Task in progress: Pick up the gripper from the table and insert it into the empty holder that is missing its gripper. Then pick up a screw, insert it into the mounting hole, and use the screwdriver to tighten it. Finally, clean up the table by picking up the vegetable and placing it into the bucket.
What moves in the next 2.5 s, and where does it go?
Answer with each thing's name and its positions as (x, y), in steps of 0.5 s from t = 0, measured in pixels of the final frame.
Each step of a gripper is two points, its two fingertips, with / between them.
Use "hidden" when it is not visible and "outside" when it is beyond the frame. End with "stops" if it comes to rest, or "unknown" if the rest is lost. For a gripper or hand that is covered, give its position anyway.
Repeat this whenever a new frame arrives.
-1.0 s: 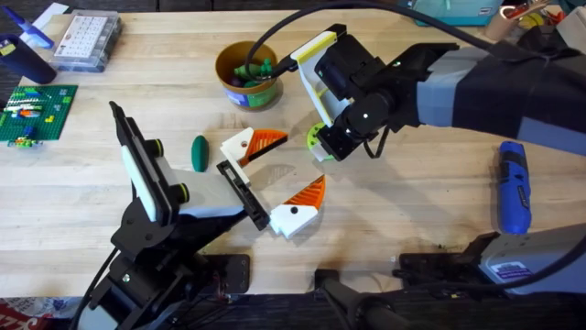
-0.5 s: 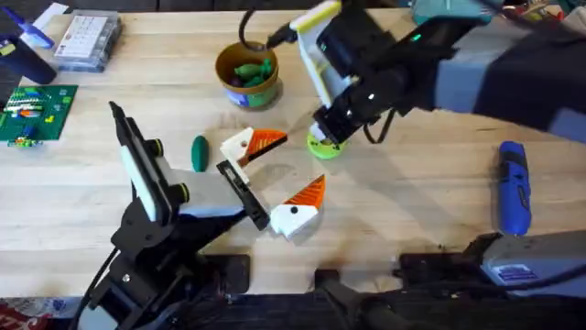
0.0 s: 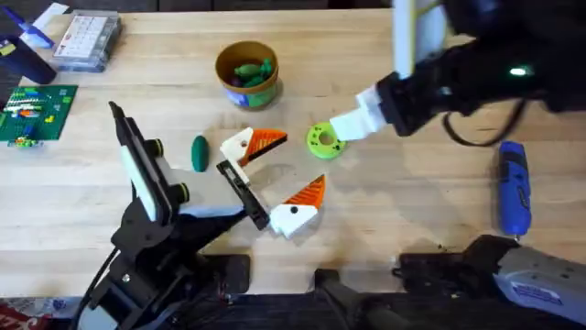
robot's right gripper: (337, 122)/(379, 96) (343, 144)/(383, 124) (330, 157)/(342, 149) (329, 154)/(338, 149) (329, 152)/(336, 147) (334, 148)/(334, 148)

